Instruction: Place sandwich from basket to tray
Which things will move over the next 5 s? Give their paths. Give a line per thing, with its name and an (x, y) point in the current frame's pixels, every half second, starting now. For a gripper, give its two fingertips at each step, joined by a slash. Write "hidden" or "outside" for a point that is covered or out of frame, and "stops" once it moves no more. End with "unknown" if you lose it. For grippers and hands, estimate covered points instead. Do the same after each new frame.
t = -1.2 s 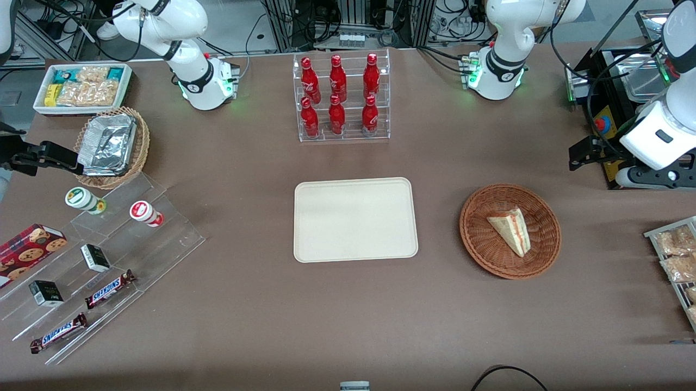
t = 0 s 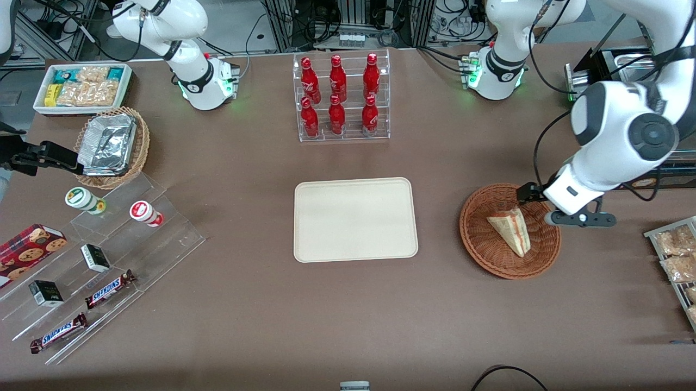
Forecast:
triangular sandwich: (511, 230) (511, 230) (511, 230) (511, 230) (511, 230) (511, 230) (511, 229) (498, 231) (440, 232) (388, 231) (362, 228)
gripper: (522, 202)/(558, 204) (509, 213)/(540, 209) (507, 219)/(533, 205) (505, 222)/(529, 207) (502, 229)/(524, 214) (500, 228)/(516, 216) (511, 219)/(519, 214) (495, 220)/(501, 218) (436, 223)/(443, 221) (380, 221)/(386, 219) (353, 215)/(359, 213)

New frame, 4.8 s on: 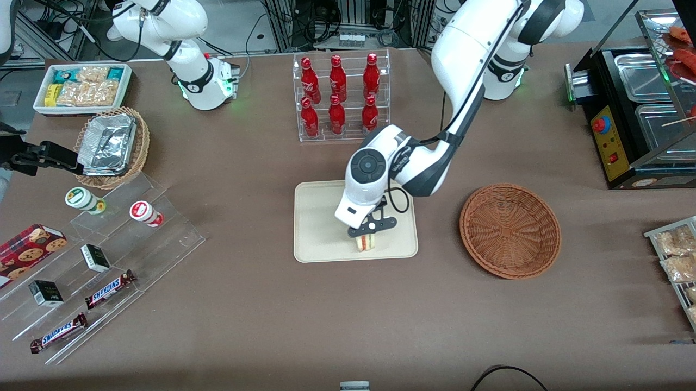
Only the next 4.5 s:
triangular sandwich: (365, 229) (357, 227) (353, 225) stops
gripper: (359, 216)/(365, 214) (349, 215)/(354, 214) (349, 214)/(355, 212) (346, 214)/(355, 211) (331, 215)/(360, 204) (370, 213)/(403, 201) (437, 213)/(474, 206) (502, 187)/(543, 194) (527, 172)/(568, 181) (549, 164)/(590, 173)

